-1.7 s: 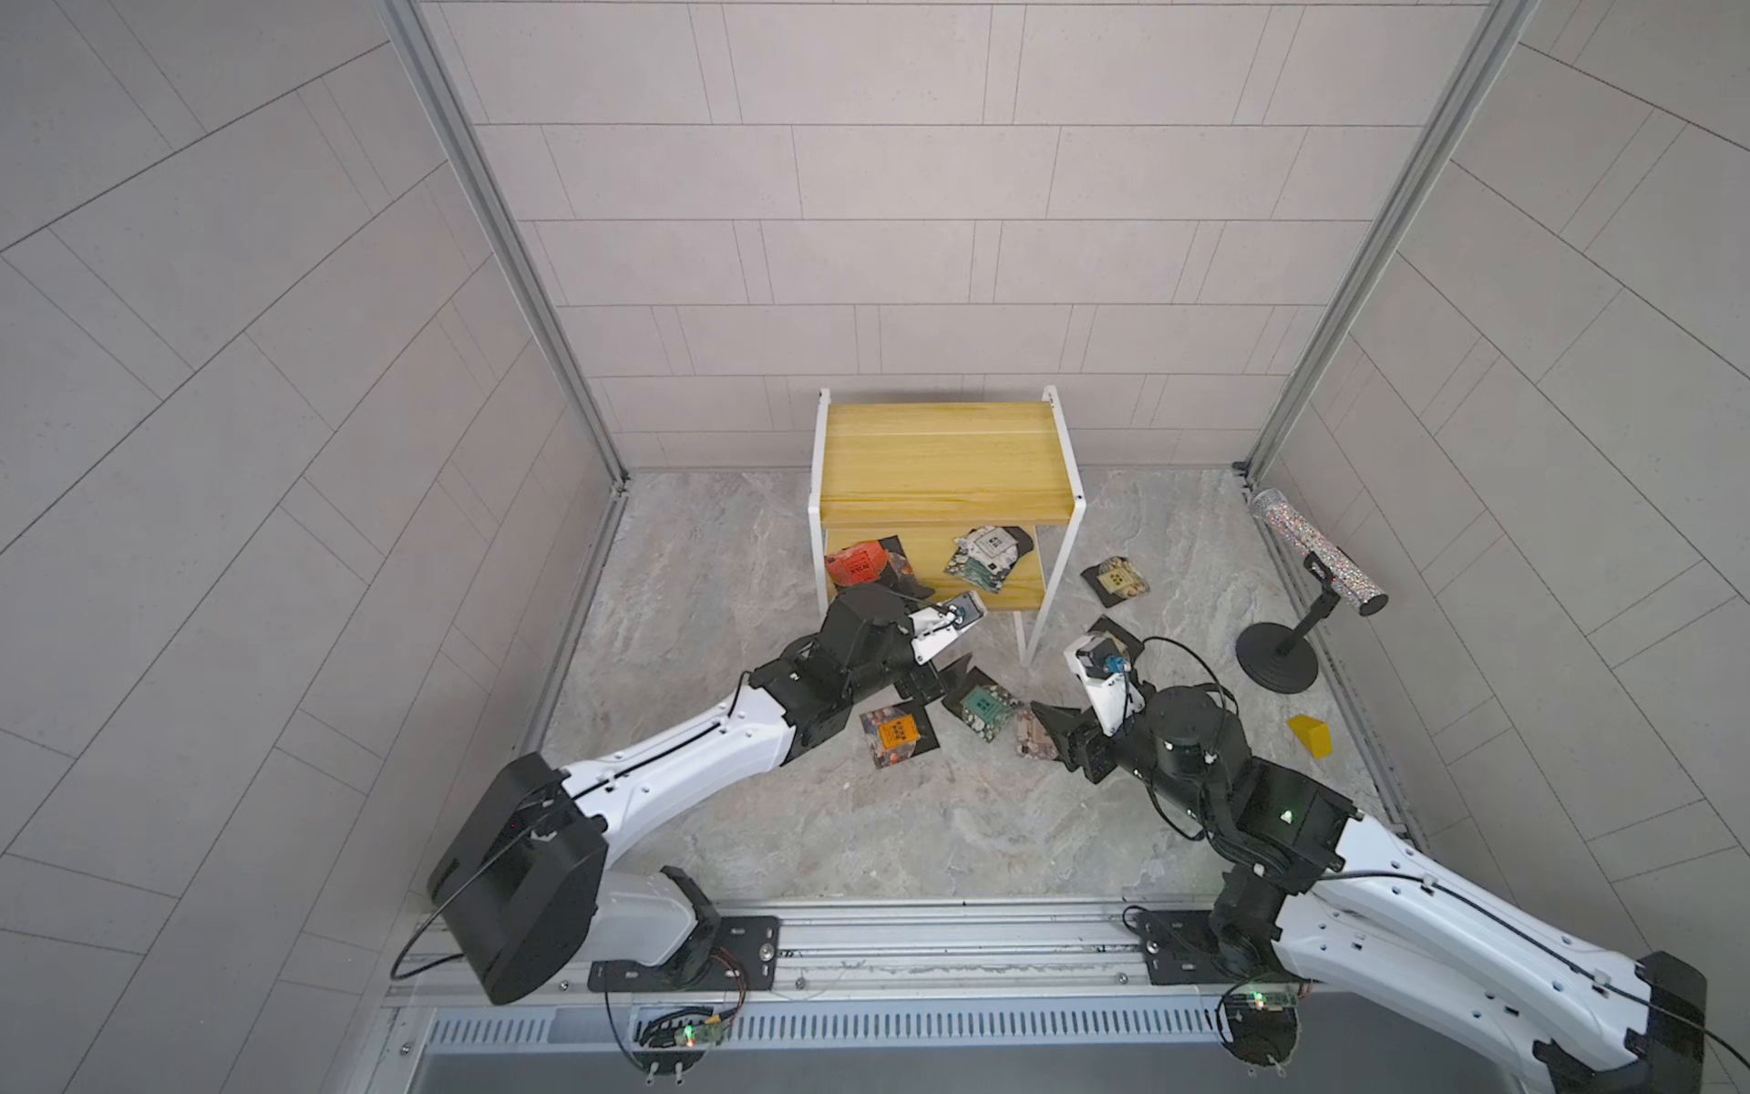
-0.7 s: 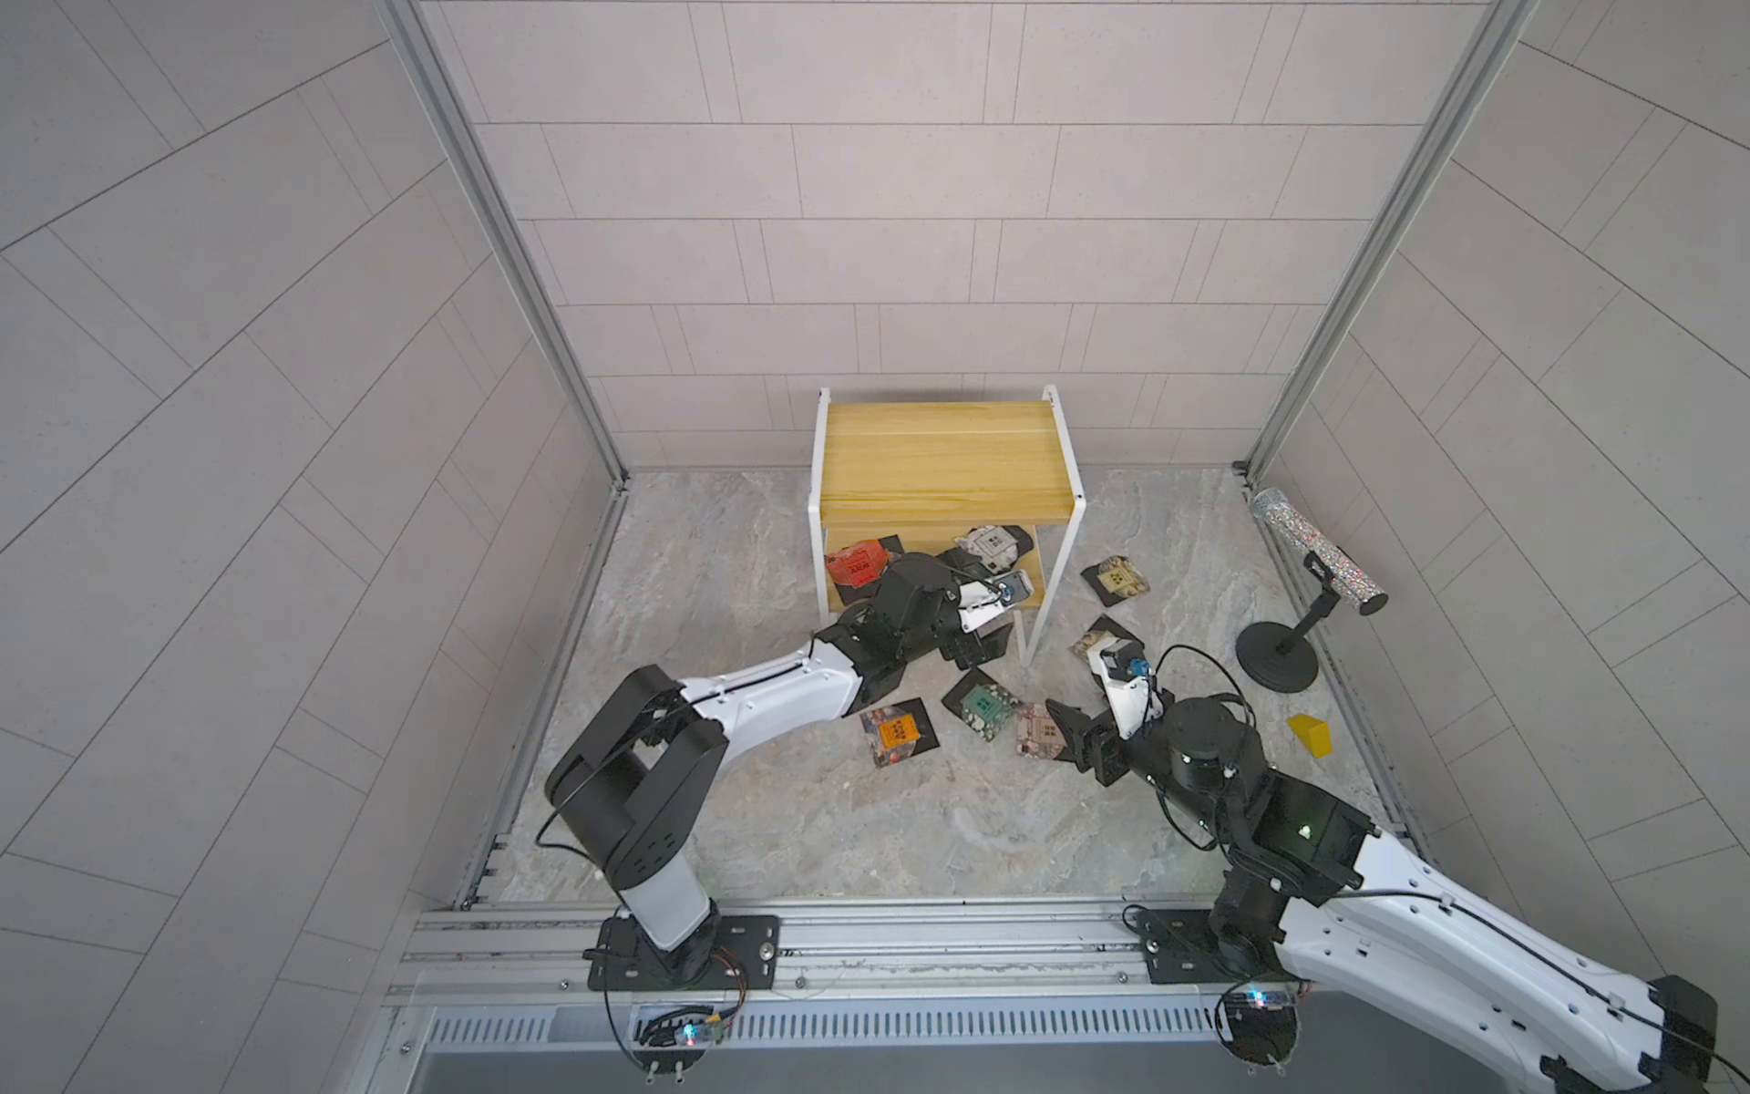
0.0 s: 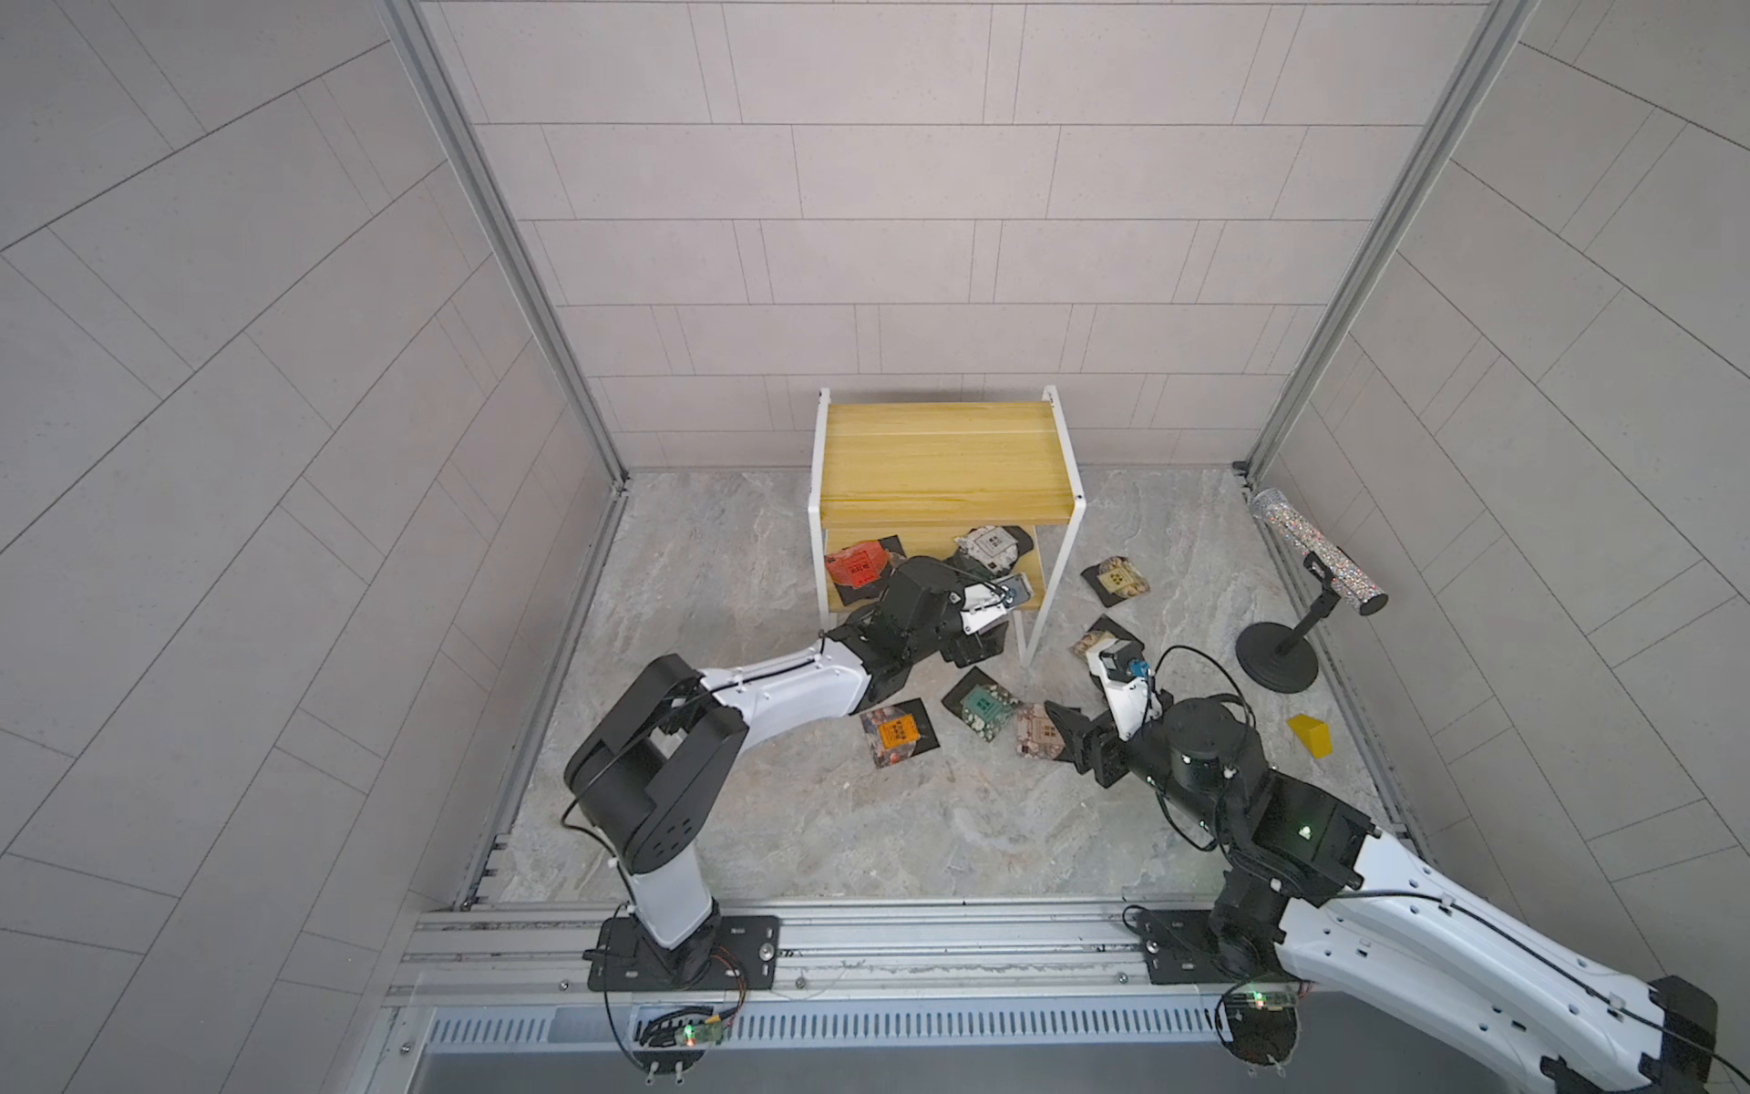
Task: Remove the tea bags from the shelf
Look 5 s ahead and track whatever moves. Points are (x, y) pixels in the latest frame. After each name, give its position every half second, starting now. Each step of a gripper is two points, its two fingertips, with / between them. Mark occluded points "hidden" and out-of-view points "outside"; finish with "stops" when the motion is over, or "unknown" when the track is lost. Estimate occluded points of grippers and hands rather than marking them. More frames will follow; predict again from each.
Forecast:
white tea bag: (995, 550) (986, 553) (974, 557) (959, 563) (951, 565) (943, 562) stops
left gripper: (979, 577)/(1003, 610) (975, 586)/(990, 604) (971, 592)/(979, 603) (960, 593)/(968, 604) (953, 592)/(961, 603) (951, 591)/(960, 602) (949, 594)/(958, 605) (929, 620)/(937, 630) (886, 673)/(894, 682) (861, 701)/(869, 709) (841, 722)/(849, 731)

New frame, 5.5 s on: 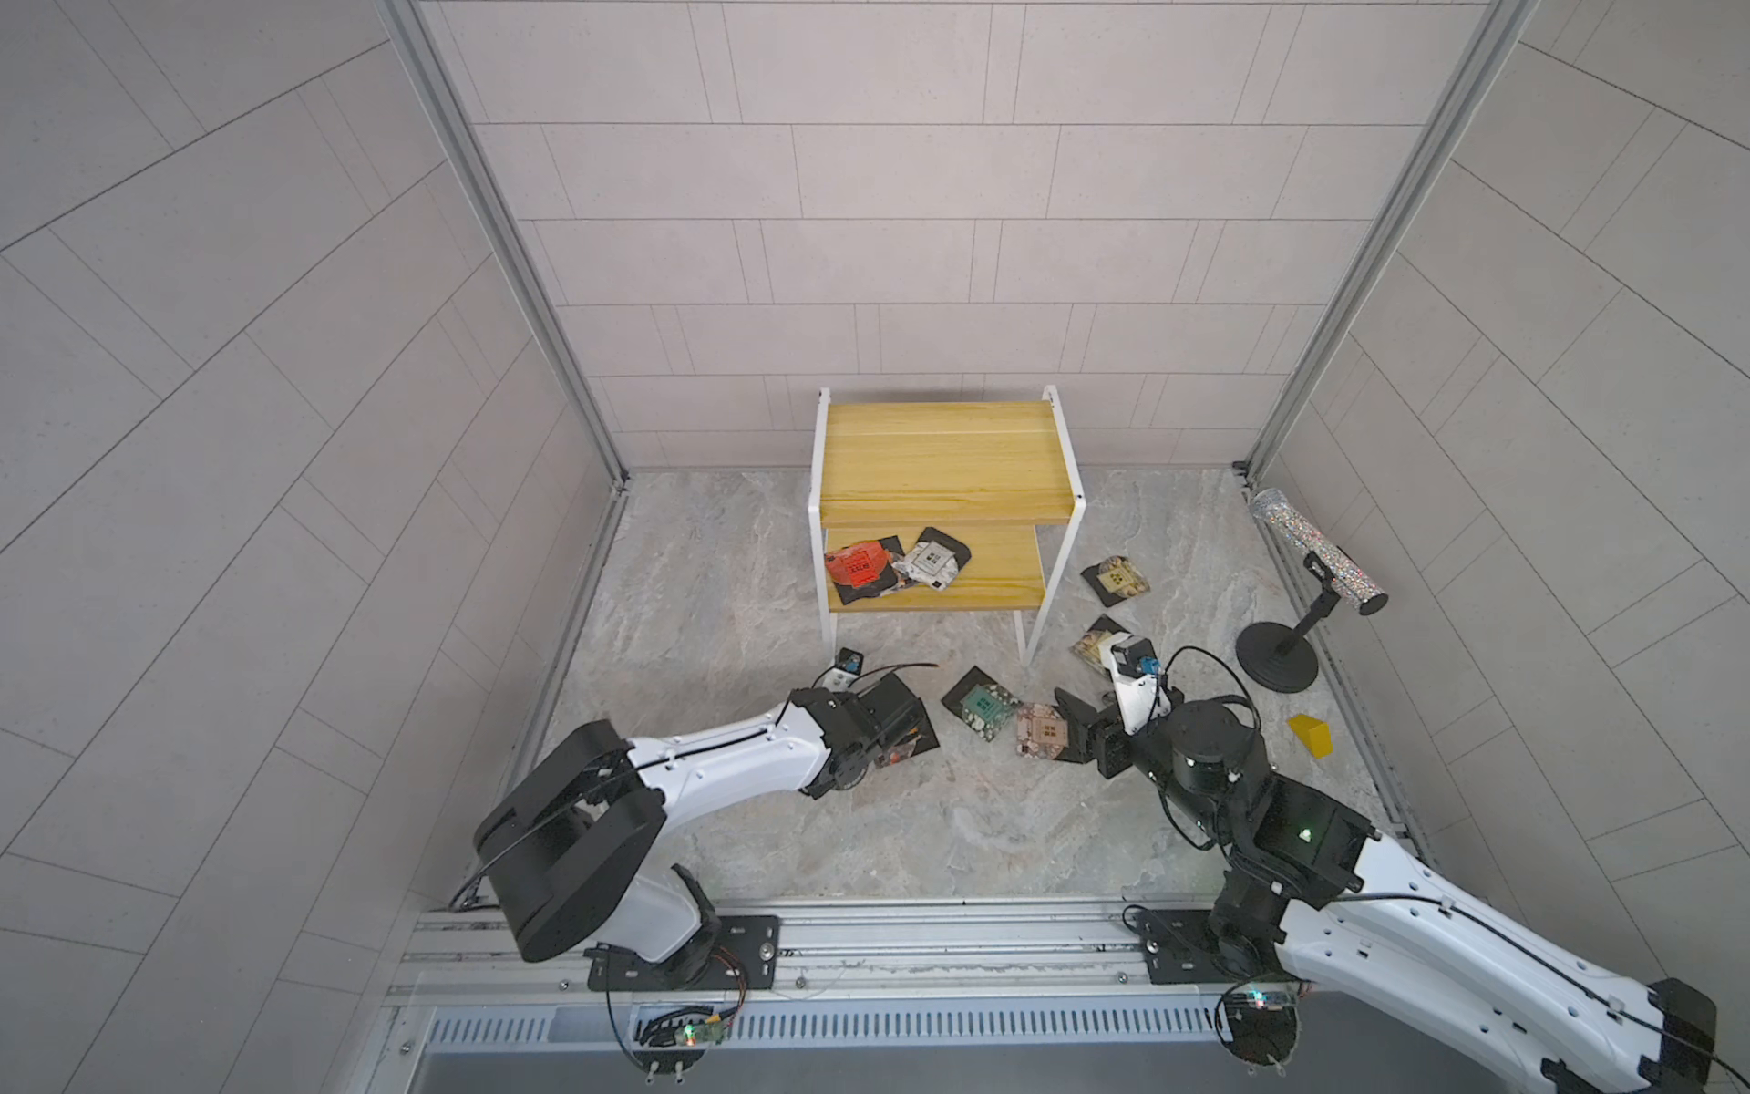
left gripper: (820, 744)/(828, 752) (812, 734)/(844, 756) (816, 707)/(872, 753) (841, 665)/(912, 721) (887, 639)/(945, 713) (918, 603)/(967, 679) (925, 580)/(971, 647) (931, 562)/(972, 618) (937, 572)/(965, 606) (944, 586)/(954, 600) (946, 592)/(955, 603)
right gripper: (1055, 689)/(1064, 708) (1053, 690)/(1061, 709) (1040, 697)/(1048, 712) (1019, 706)/(1027, 717) (1015, 710)/(1024, 719) (1018, 711)/(1026, 719) (1021, 709)/(1029, 718) stops

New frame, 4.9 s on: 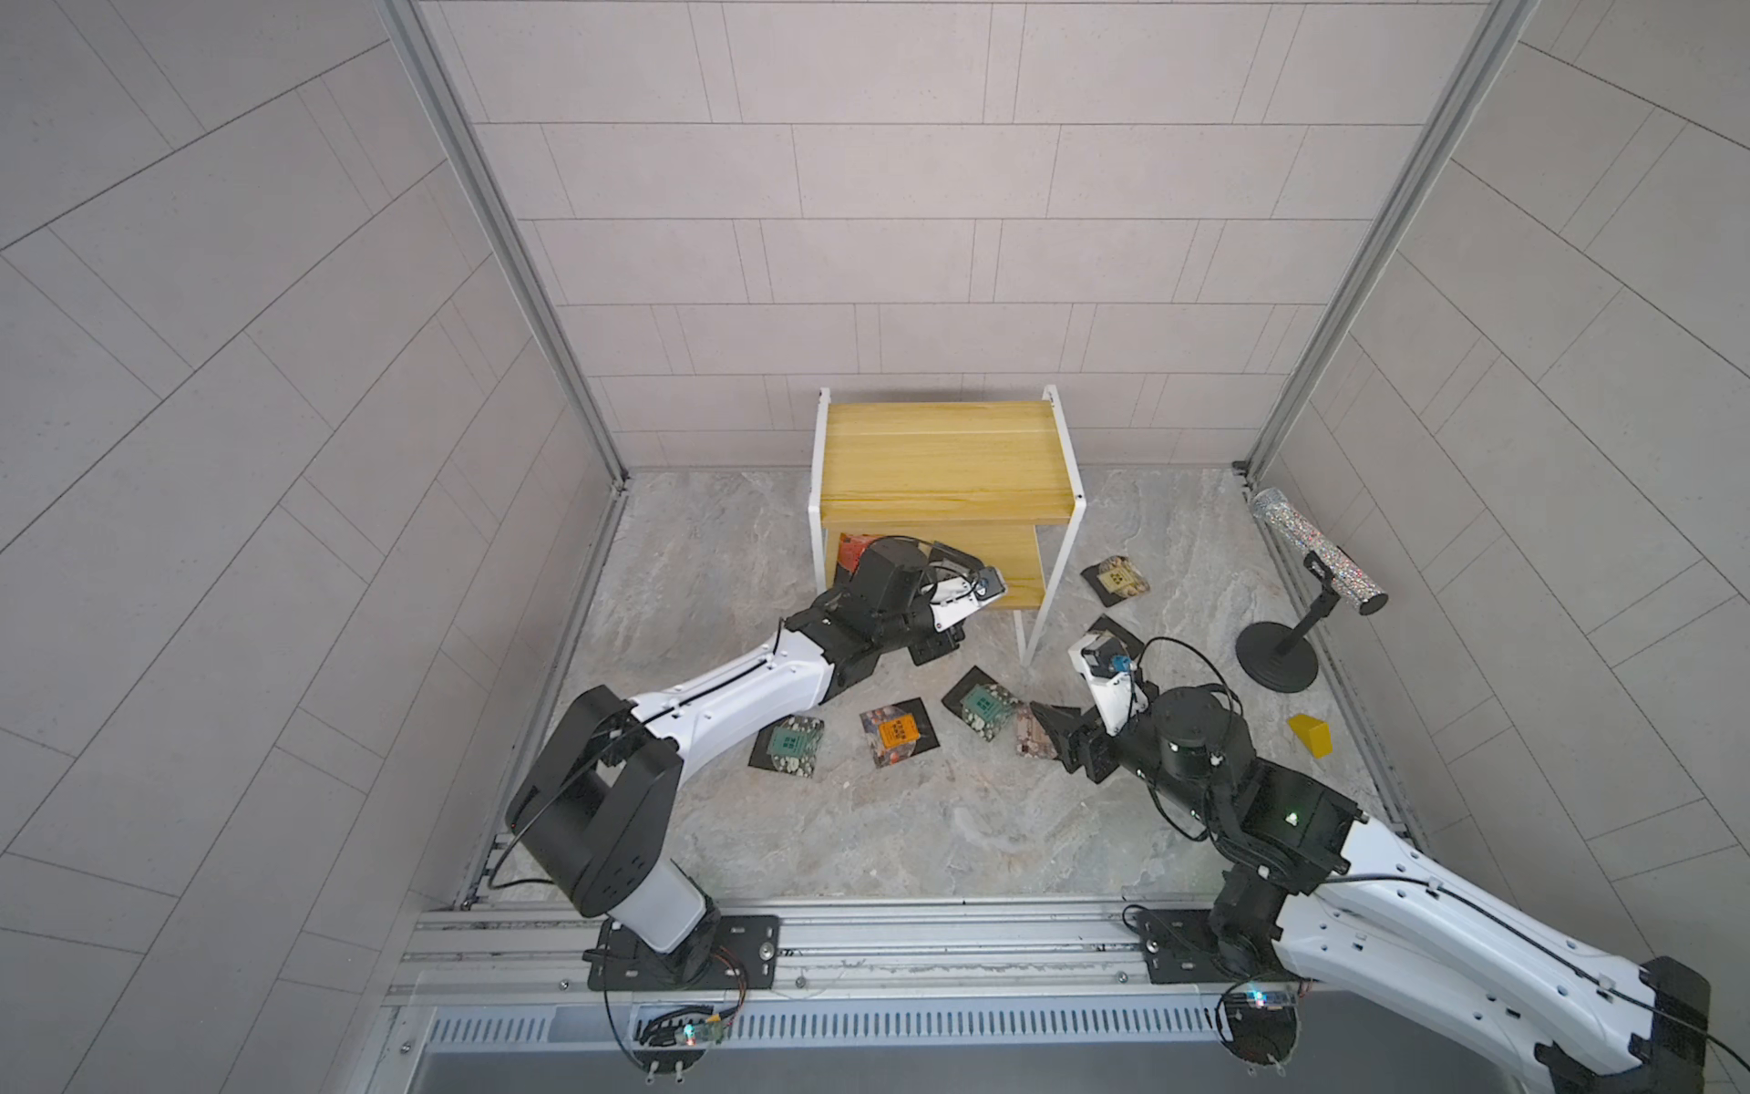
white tea bag: (946, 572) (946, 581) hidden hidden hidden hidden hidden hidden (686, 747) stops
left gripper: (946, 591)/(954, 602) (948, 597)/(956, 608) (947, 607)/(956, 618) (912, 626)/(920, 637) (822, 641)/(830, 649) (730, 659)/(738, 665) (698, 684)/(706, 690) (689, 700)/(697, 706) (689, 714)/(703, 719) (675, 706)/(733, 717) (675, 677)/(755, 692)

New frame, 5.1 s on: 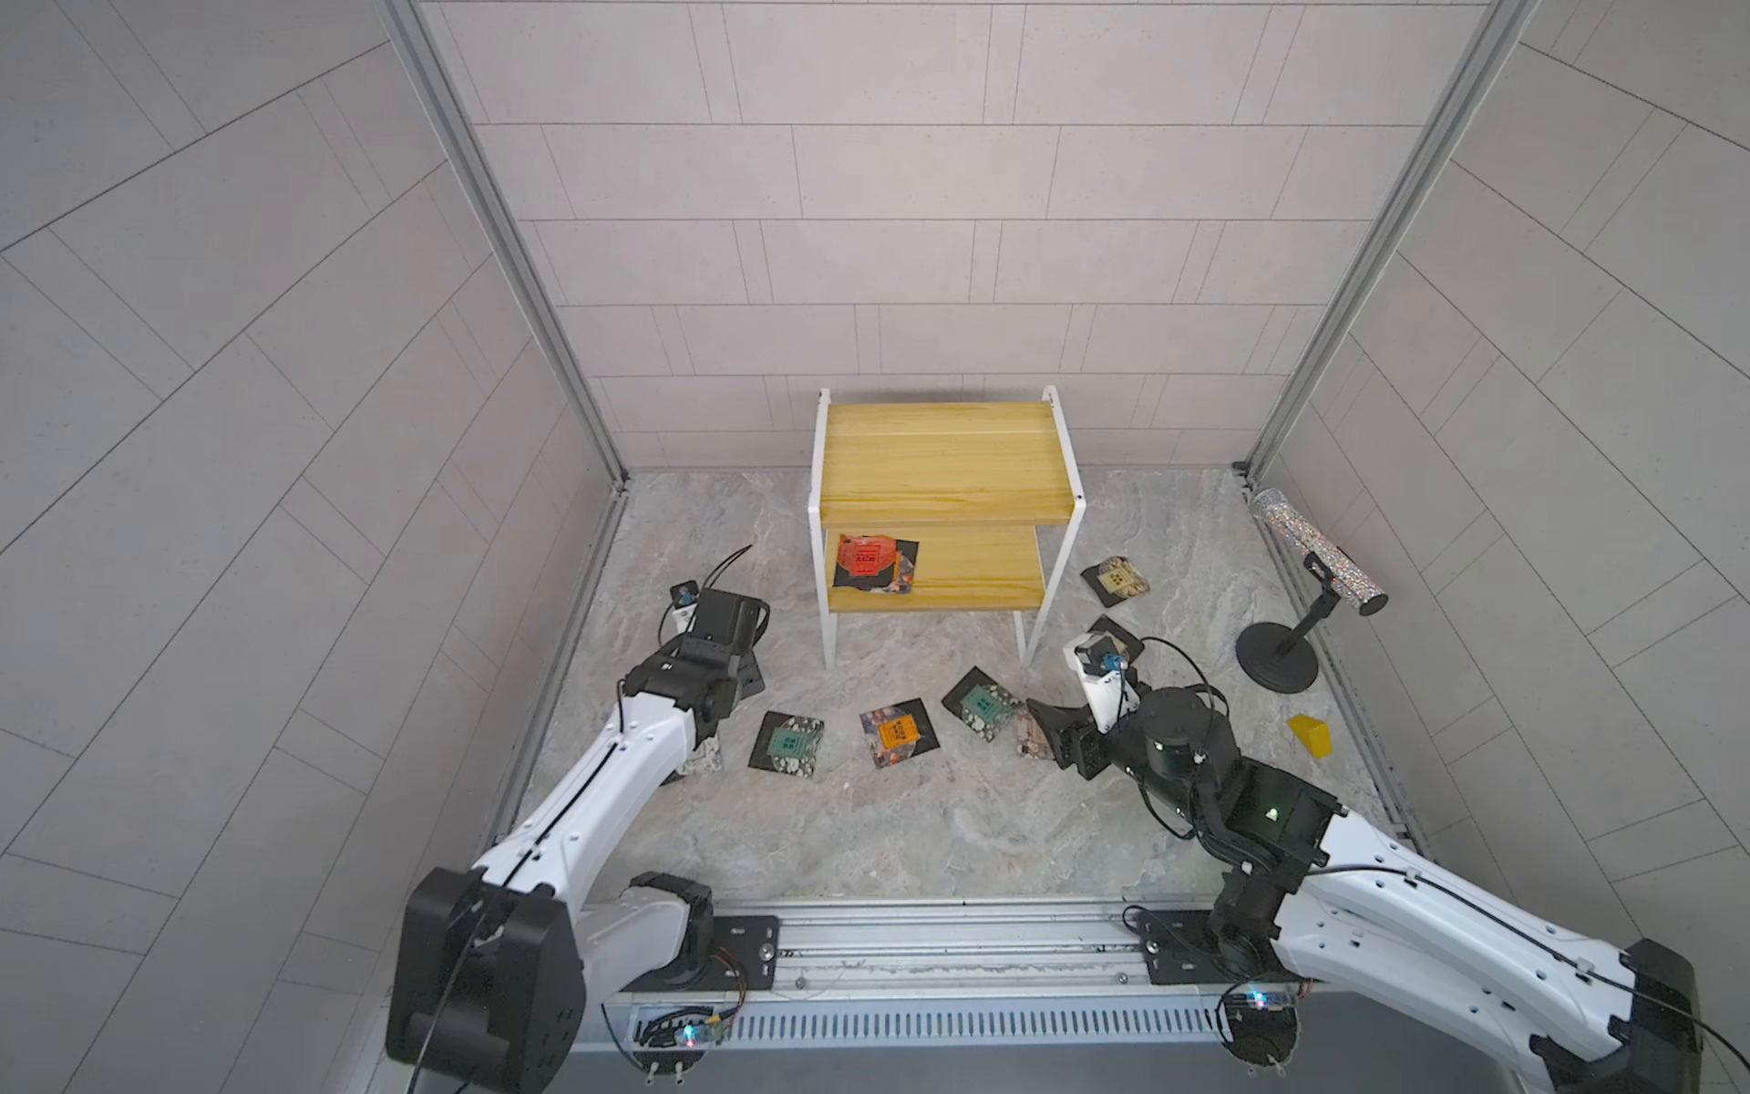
left gripper: (675, 673)/(757, 689) (700, 632)/(790, 635) (765, 623)/(849, 658) (823, 633)/(891, 697) (864, 596)/(919, 667) (880, 576)/(923, 638) (890, 573)/(930, 629) (907, 577)/(945, 633) (918, 582)/(953, 633) (911, 586)/(936, 617) (911, 594)/(925, 609)

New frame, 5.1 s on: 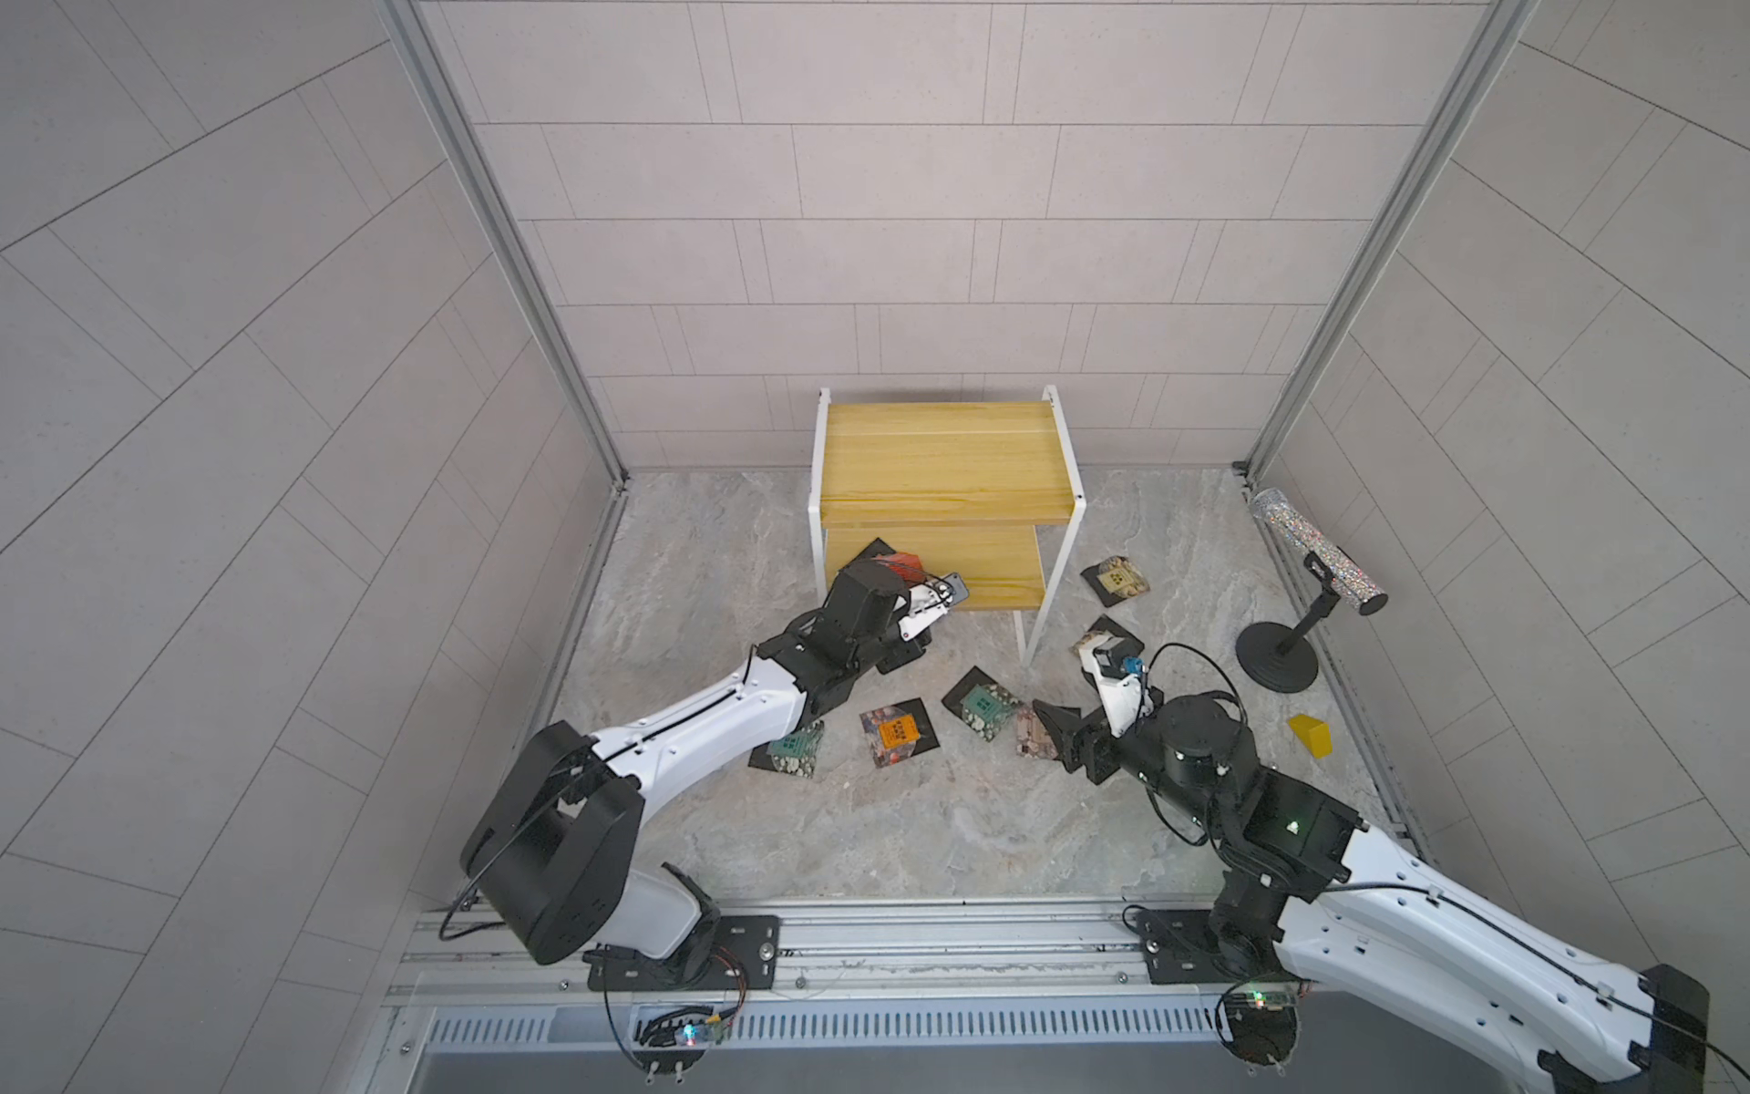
red tea bag: (894, 572) (896, 577) (897, 580) (893, 576) (889, 582) (883, 604) (809, 632) (727, 630) hidden hidden hidden
left gripper: (911, 596)/(922, 607) (912, 598)/(920, 609) (910, 601)/(918, 612) (903, 597)/(911, 608) (894, 603)/(903, 613) (883, 624)/(891, 632) (812, 648)/(821, 656) (735, 639)/(743, 646) (690, 635)/(699, 640) stops

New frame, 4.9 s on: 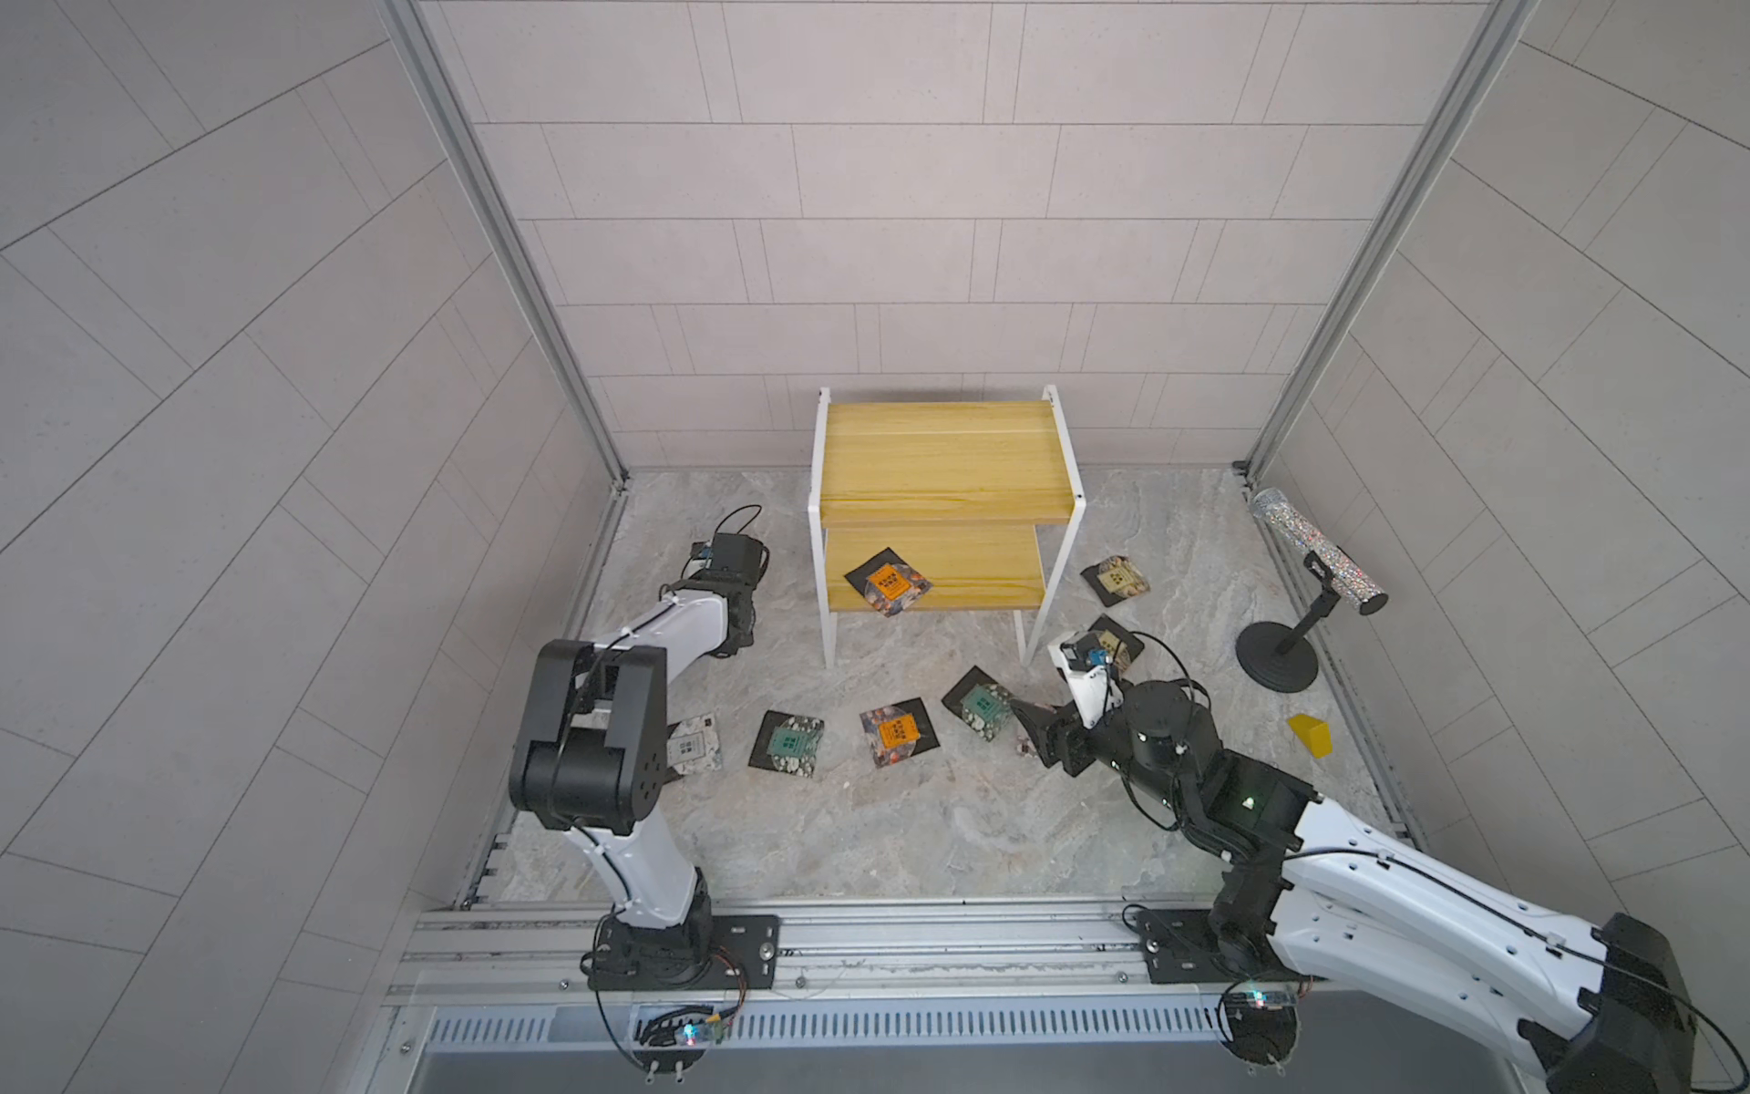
left gripper: (697, 640)/(705, 645) (686, 637)/(727, 648) (678, 626)/(747, 635) (694, 601)/(774, 600) (728, 596)/(808, 615) (790, 613)/(865, 676) (853, 621)/(911, 711) (871, 604)/(921, 683) (880, 585)/(927, 651) (890, 587)/(921, 631) (900, 591)/(916, 613)

